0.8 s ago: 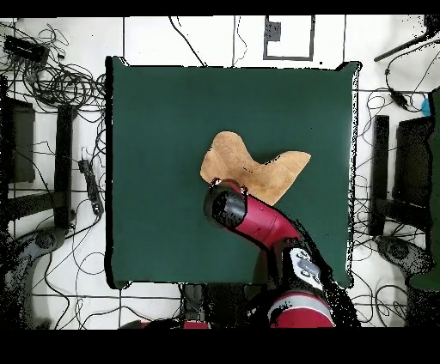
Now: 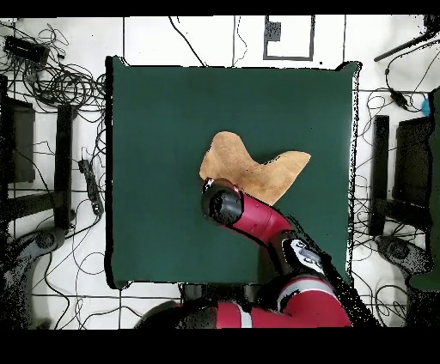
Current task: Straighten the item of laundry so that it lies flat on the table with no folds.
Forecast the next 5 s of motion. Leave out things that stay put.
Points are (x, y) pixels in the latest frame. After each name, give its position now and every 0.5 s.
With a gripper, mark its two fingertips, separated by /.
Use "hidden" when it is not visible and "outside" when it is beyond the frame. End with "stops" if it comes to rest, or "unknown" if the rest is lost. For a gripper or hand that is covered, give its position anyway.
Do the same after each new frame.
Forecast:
tan cloth: (250, 174) (250, 174) (250, 174) (248, 171) (248, 171) (248, 171) (248, 171) (248, 171) (242, 171) (228, 173) (226, 173)
gripper: (215, 184)/(228, 187) (216, 182)/(228, 185) (217, 182)/(228, 185) (223, 182)/(223, 182) (223, 182)/(223, 182) (223, 182)/(223, 182) (223, 182)/(223, 182) (222, 182)/(222, 182) (214, 182)/(214, 182) (193, 184)/(193, 184) (195, 184)/(195, 184)

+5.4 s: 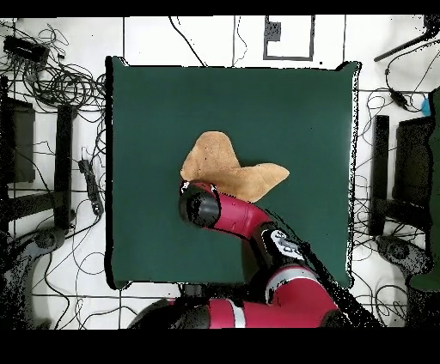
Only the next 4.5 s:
tan cloth: (228, 172) (224, 172) (222, 172) (220, 172) (216, 172) (213, 171) (211, 170) stops
gripper: (198, 185)/(198, 185) (189, 183)/(189, 183) (187, 180)/(187, 180) (186, 182)/(186, 182) (179, 179)/(179, 179) (176, 175)/(176, 175) (173, 172)/(173, 172) (171, 173)/(171, 173) (170, 172)/(171, 173) (163, 170)/(176, 174)

